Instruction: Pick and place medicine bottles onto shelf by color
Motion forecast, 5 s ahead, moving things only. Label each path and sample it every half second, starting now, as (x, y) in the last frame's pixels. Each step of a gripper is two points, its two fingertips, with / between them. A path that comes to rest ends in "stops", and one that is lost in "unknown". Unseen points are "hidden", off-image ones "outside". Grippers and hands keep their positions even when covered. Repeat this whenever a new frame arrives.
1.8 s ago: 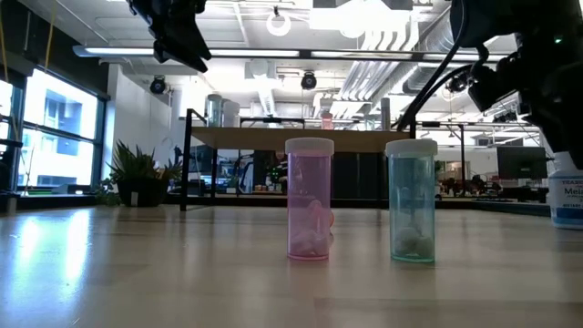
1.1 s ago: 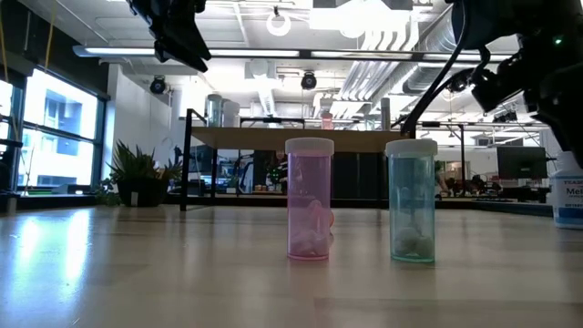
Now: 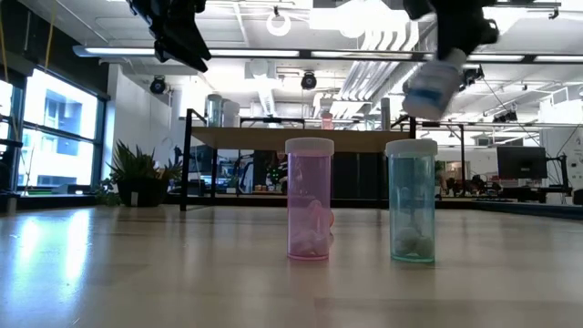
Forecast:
white bottle with blue label: (435, 85) (382, 53) (358, 27) (350, 39) (349, 64) (352, 80) (355, 97) (356, 107) stops
robot's right gripper: (441, 62)/(448, 74) (392, 37)/(398, 44) (371, 5)/(377, 10) (361, 30)/(363, 32) (361, 58)/(359, 62) (361, 79)/(357, 81) (361, 91)/(357, 94) (364, 92)/(361, 95) (363, 97)/(359, 99) (358, 97)/(353, 99) (360, 84)/(356, 86)

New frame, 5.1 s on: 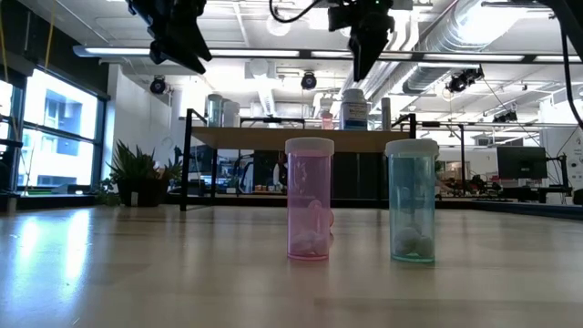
robot's left gripper: (205, 72)/(211, 61) (188, 65)/(189, 47) (132, 49)/(118, 18) (65, 49)/(33, 2) (0, 53)/outside outside outside outside outside outside (35, 133)/outside
robot's right gripper: (361, 79)/(357, 82) (369, 51)/(370, 56) (366, 32)/(375, 41) (362, 17)/(370, 31) (362, 12)/(369, 27) stops

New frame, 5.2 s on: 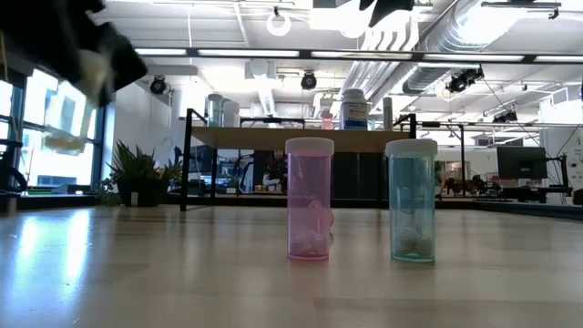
yellow pill bottle: (76, 103) (158, 73) (220, 52) (238, 61) (253, 87) (259, 104) (262, 105) (261, 107) (256, 112) stops
robot's left gripper: (99, 105)/(75, 86) (189, 64)/(184, 52) (224, 45)/(226, 40) (244, 54)/(247, 51) (256, 84)/(259, 82) (262, 104)/(267, 102) (265, 104)/(270, 102) (260, 105)/(266, 103) (257, 112)/(263, 111) stops

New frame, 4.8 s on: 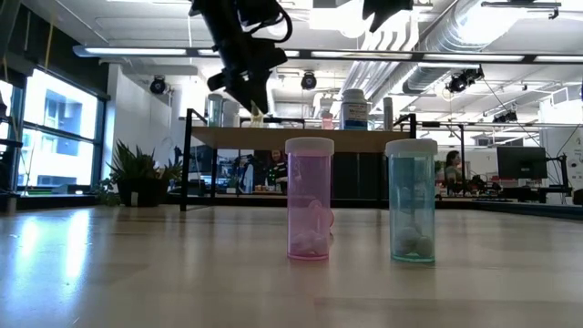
robot's left gripper: (257, 115)/(265, 114) (256, 116)/(267, 113) (260, 106)/(273, 103) (263, 86)/(274, 82) (232, 76)/(239, 68) (209, 74)/(214, 62) (205, 75)/(208, 61) (206, 66)/(206, 50) stops
robot's right gripper: (364, 22)/(371, 32) (364, 22)/(371, 32) (364, 22)/(371, 32) (365, 21)/(372, 32) (379, 32)/(388, 44) (416, 47)/(428, 60) (513, 43)/(525, 60) outside outside outside outside

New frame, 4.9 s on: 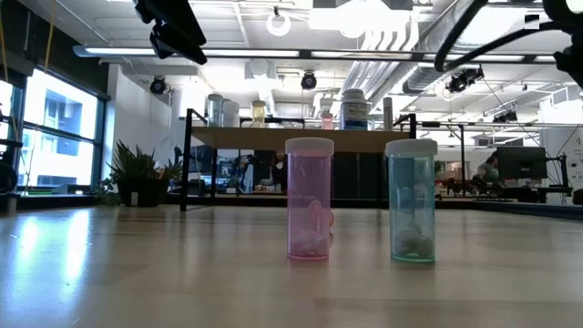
small plain white bottle: hidden hidden (578, 77) (462, 55) (342, 33) (322, 31) (322, 28) (319, 43) (312, 57) (312, 91) (320, 109)
robot's left gripper: (205, 62)/(204, 45) (206, 63)/(205, 47) (206, 63)/(205, 47) (206, 63)/(205, 47) (208, 69)/(209, 54) (209, 76)/(213, 63) (208, 79)/(214, 70) (208, 80)/(214, 70) (208, 80)/(214, 70) (219, 71)/(225, 61) (220, 70)/(226, 59)
robot's right gripper: outside outside outside (426, 29)/(441, 43) (341, 24)/(351, 35) (325, 26)/(331, 31) (329, 21)/(334, 23) (323, 39)/(327, 41) (316, 53)/(318, 57) (315, 86)/(316, 89) (327, 106)/(326, 108)

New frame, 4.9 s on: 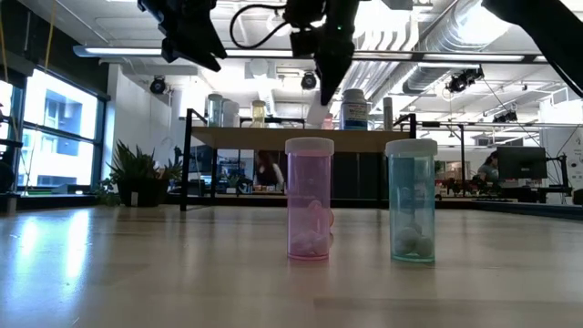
robot's left gripper: (220, 70)/(226, 59) (220, 70)/(226, 59) (220, 70)/(226, 59) (220, 70)/(226, 59) (220, 70)/(225, 59) (220, 70)/(225, 59) (220, 70)/(225, 59) (220, 71)/(225, 59) (211, 63)/(213, 51) (186, 45)/(181, 32) (172, 41)/(162, 27)
robot's right gripper: (325, 105)/(324, 107) (332, 107)/(330, 108) (333, 106)/(332, 108) (335, 106)/(334, 108) (334, 107)/(333, 108) (331, 106)/(330, 108) (327, 107)/(326, 108) (326, 86)/(327, 87) (328, 57)/(335, 63) (333, 26)/(343, 38) (328, 55)/(344, 69)

